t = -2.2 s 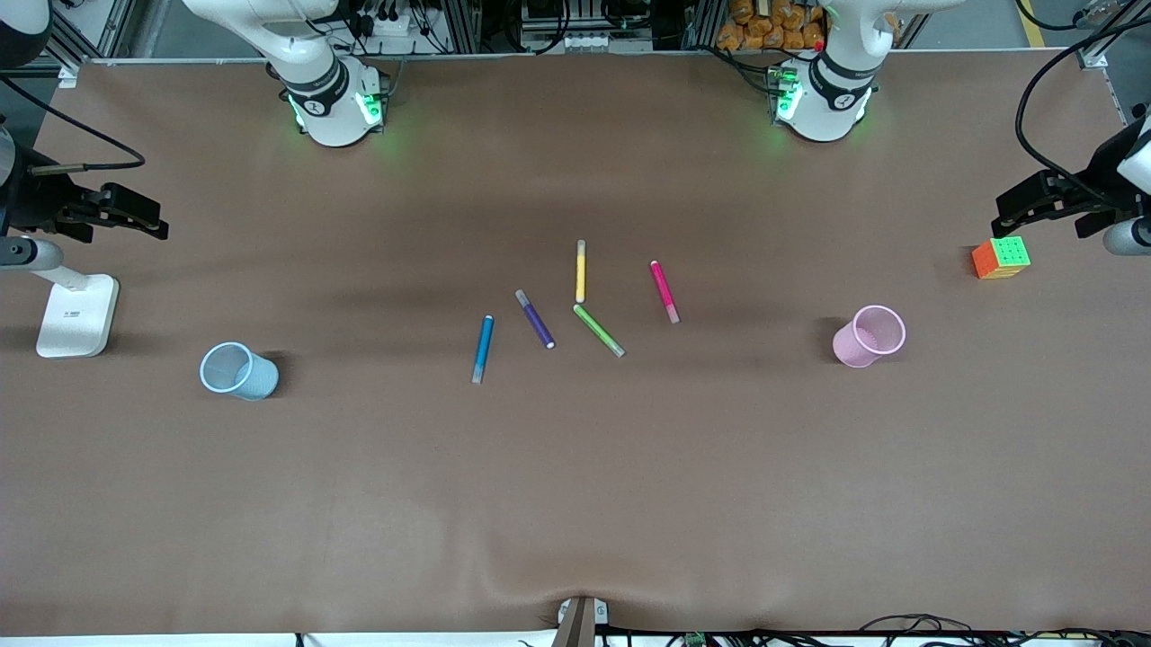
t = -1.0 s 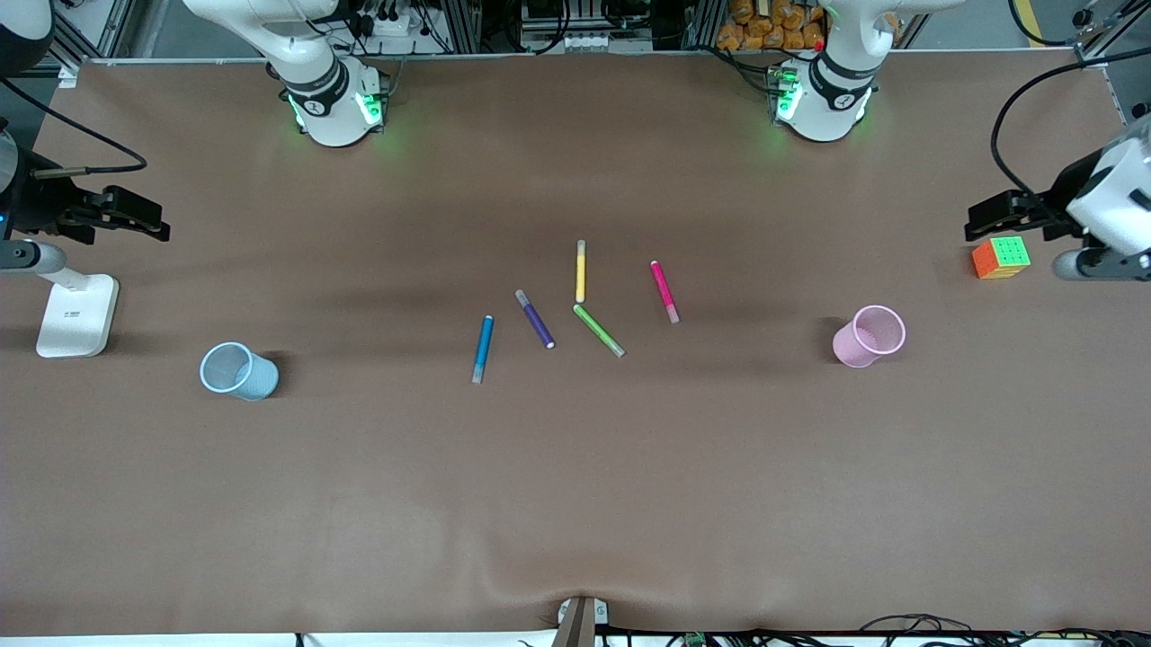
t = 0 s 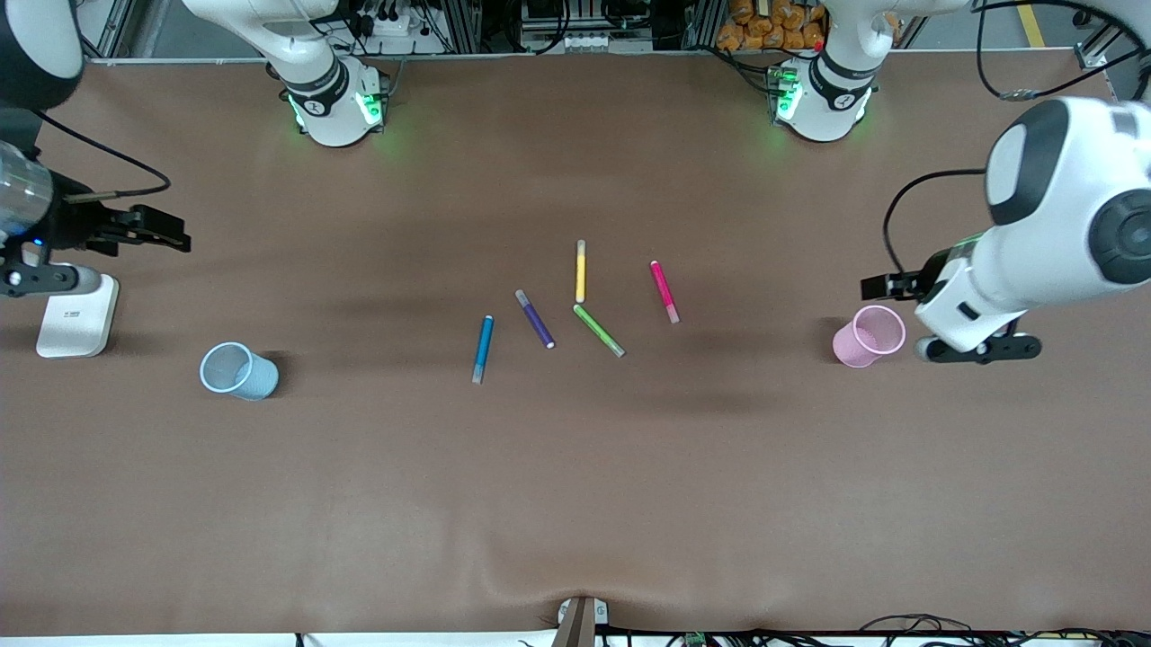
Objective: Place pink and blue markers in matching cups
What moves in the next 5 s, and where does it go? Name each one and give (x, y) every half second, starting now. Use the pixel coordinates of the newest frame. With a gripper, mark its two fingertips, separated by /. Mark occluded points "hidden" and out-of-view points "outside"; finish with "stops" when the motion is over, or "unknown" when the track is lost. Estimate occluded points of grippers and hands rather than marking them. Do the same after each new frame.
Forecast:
pink marker: (664, 291) (664, 291) (664, 291) (664, 291) (664, 291) (664, 291) (664, 291) (664, 291) (666, 293) (694, 304) (756, 320)
robot's left gripper: (871, 295)/(934, 291) (807, 315)/(864, 307) (744, 321)/(797, 311) (705, 323)/(753, 310) (678, 332)/(724, 318) (657, 328)/(699, 314) (662, 321)/(690, 311) (667, 320)/(684, 314) (672, 320)/(680, 318) (704, 333)/(712, 330) (772, 355)/(781, 353)
robot's right gripper: (121, 249)/(187, 245) (170, 279)/(234, 272) (208, 304)/(269, 294) (258, 325)/(314, 313) (314, 355)/(367, 341) (395, 369)/(445, 359) (428, 375)/(476, 369) (451, 367)/(498, 364) (457, 368)/(495, 365) (469, 369)/(478, 368) (451, 385)/(461, 384)

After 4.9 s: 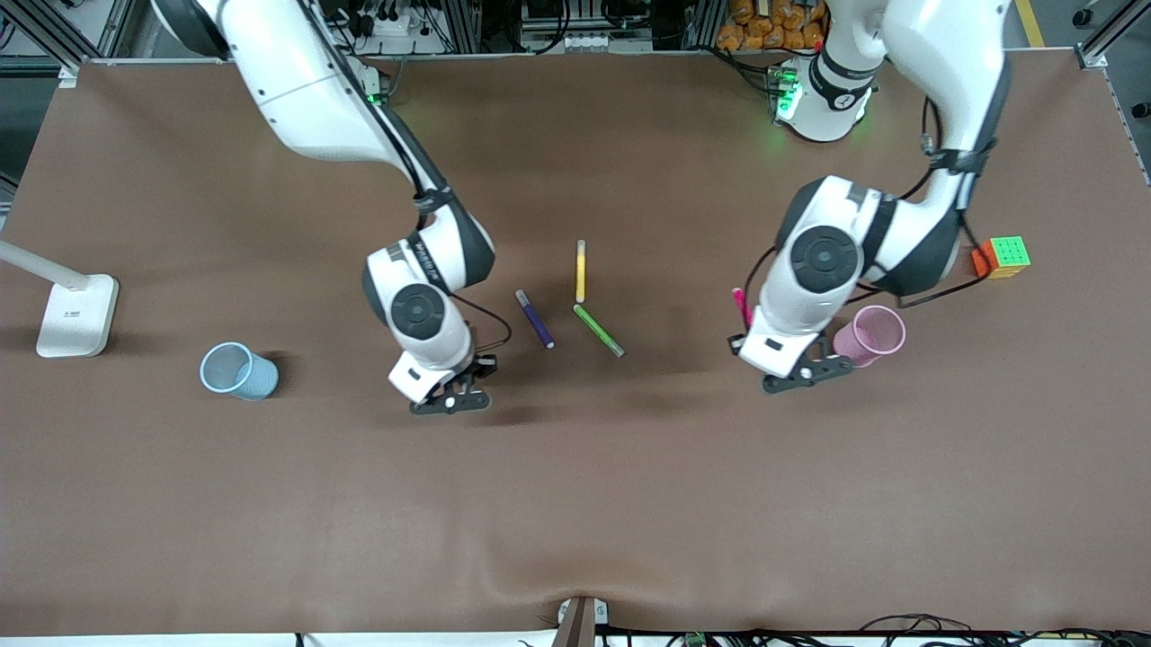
blue marker: hidden hidden (279, 386) (268, 383) (249, 376) (230, 370) (230, 371) (234, 374) stops
pink marker: (746, 318) (799, 326) (852, 334) (875, 338) stops
robot's left gripper: (759, 352)/(768, 350) (831, 371)/(841, 369) (887, 381)/(898, 381) (894, 369)/(905, 370) (883, 365)/(898, 365) (874, 368)/(932, 367) (880, 380)/(944, 380) (889, 376)/(959, 372) (908, 366)/(982, 365) (944, 346)/(1021, 344) (976, 288)/(1056, 287)
robot's right gripper: (461, 378)/(470, 378) (397, 412)/(406, 408) (327, 419)/(335, 411) (268, 399)/(273, 389) (244, 373)/(246, 362) (244, 359)/(246, 349) (235, 374)/(240, 337) (204, 391)/(221, 340) (200, 386)/(239, 343) (166, 377)/(222, 342) (119, 317)/(183, 294)

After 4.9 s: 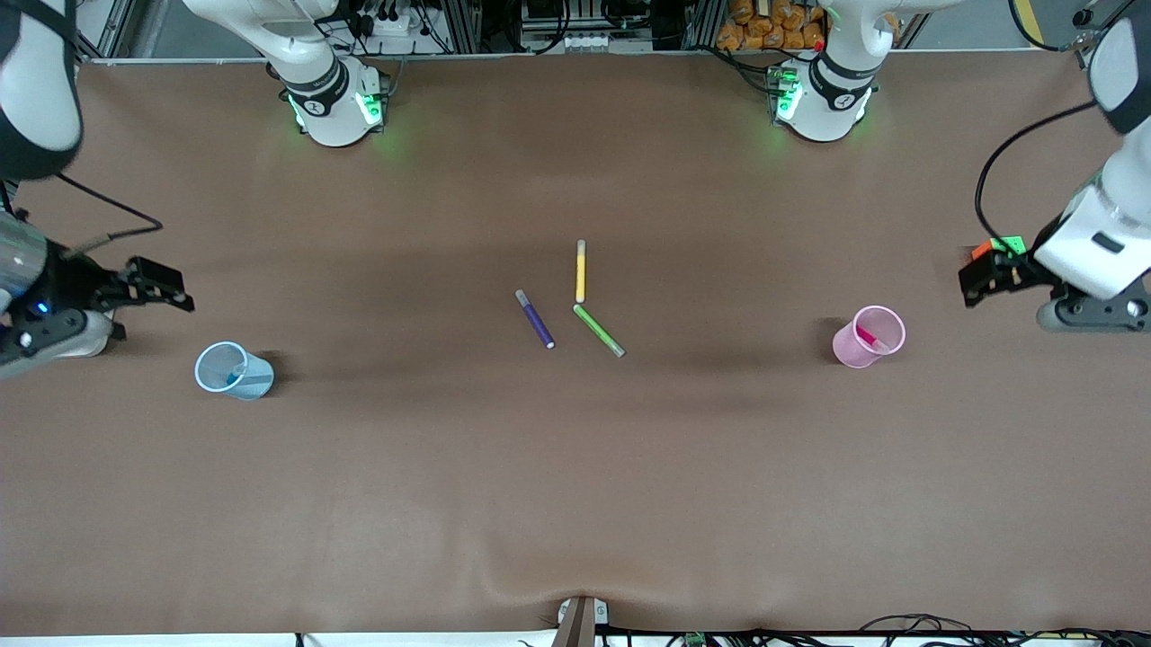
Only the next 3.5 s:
robot's left gripper: (974, 303)/(1054, 302) (1005, 247)/(1086, 252) (1004, 223)/(1084, 227) (1000, 217)/(1079, 221) (1003, 218)/(1082, 220) (1004, 222)/(1081, 216) (1004, 222)/(1081, 216) (996, 222)/(1070, 217)
robot's right gripper: (126, 332)/(189, 306) (98, 251)/(166, 242) (71, 223)/(142, 221) (73, 225)/(143, 223) (81, 228)/(152, 224) stops

